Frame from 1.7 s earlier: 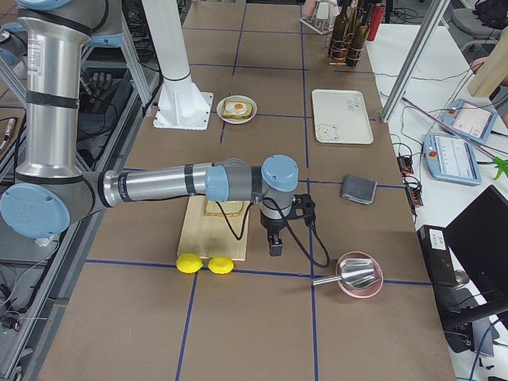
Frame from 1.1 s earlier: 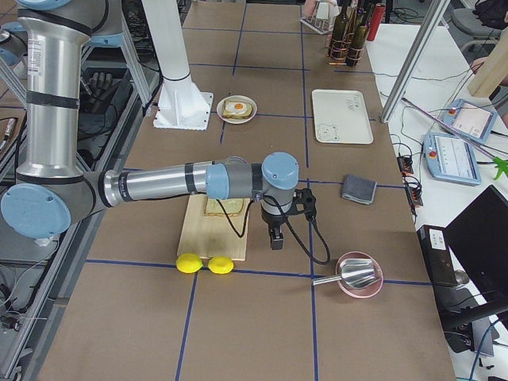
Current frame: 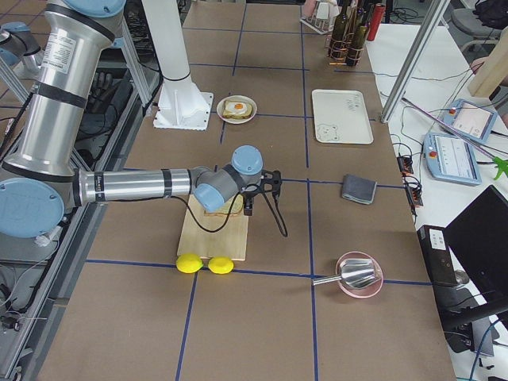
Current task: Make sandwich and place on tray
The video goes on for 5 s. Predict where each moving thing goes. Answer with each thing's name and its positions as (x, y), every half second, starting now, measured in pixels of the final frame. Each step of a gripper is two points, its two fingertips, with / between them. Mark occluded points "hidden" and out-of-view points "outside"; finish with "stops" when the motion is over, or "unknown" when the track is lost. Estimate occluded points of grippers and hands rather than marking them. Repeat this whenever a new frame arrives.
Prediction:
plain bread slice: (225, 206) (225, 206) (225, 206) (226, 203) (227, 196) (229, 190) (236, 167) (244, 126) (241, 107) stops
robot's left gripper: outside outside outside outside outside outside outside outside outside outside (288, 5)/(284, 6)
robot's right gripper: (248, 188)/(247, 210) (232, 195)/(229, 214) (226, 203)/(224, 220) (224, 211)/(223, 217) (225, 208)/(224, 211) (225, 205)/(225, 206) (236, 170)/(236, 171) (243, 125)/(242, 126) (238, 110)/(238, 111) (238, 110)/(238, 111) (244, 102)/(241, 113)

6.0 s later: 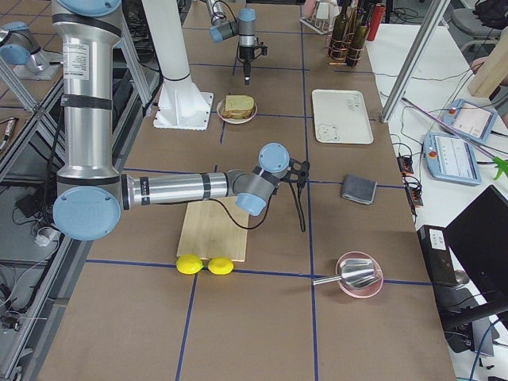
plain bread slice: (239, 104) (239, 104) (239, 104) (239, 104) (239, 104) (242, 103) (246, 101) (272, 98) (302, 96) (318, 99) (335, 102)
white round plate: (237, 110) (237, 110) (237, 110) (237, 110) (237, 110) (239, 109) (244, 107) (270, 103) (300, 102) (316, 105) (332, 108)
bread slice with fried egg: (237, 109) (237, 109) (237, 109) (237, 109) (237, 109) (239, 108) (244, 107) (270, 103) (300, 101) (316, 105) (332, 108)
robot's left gripper: (246, 79)/(247, 81) (239, 88)/(239, 93) (238, 91)/(238, 94) (236, 93)/(236, 96) (233, 96)/(233, 99) (231, 98)/(231, 99) (234, 95)/(234, 95) (260, 89)/(260, 89) (291, 91)/(291, 91) (316, 97)/(317, 97) (323, 101)/(324, 101)
robot's right gripper: (281, 162)/(275, 184) (280, 172)/(274, 194) (280, 173)/(274, 195) (281, 172)/(275, 194) (281, 171)/(275, 193) (281, 170)/(275, 192) (280, 169)/(274, 191) (279, 168)/(273, 190) (280, 167)/(274, 189) (282, 161)/(277, 183) (282, 159)/(277, 181)

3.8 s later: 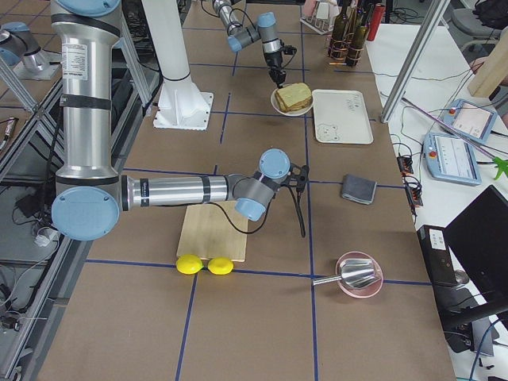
plain bread slice: (294, 94) (311, 98) (327, 101) (343, 104) stops
white round plate: (292, 101) (308, 104) (325, 107) (341, 110) stops
bread slice with fried egg: (292, 100) (308, 103) (324, 106) (340, 109) stops
robot's left gripper: (276, 90)/(277, 90) (306, 95)/(307, 95) (322, 99)/(323, 99) (322, 102)/(324, 102) (320, 101)/(325, 101) (315, 86)/(318, 87) (307, 54)/(308, 55) (304, 19)/(303, 21) outside outside outside
robot's right gripper: (280, 167)/(274, 190) (281, 164)/(276, 186) (282, 159)/(277, 182) (281, 159)/(277, 182) (280, 157)/(275, 180) (289, 165)/(283, 188) (297, 190)/(295, 215) (303, 209)/(304, 235) (299, 210)/(301, 237) (291, 214)/(294, 241) (283, 221)/(286, 248)

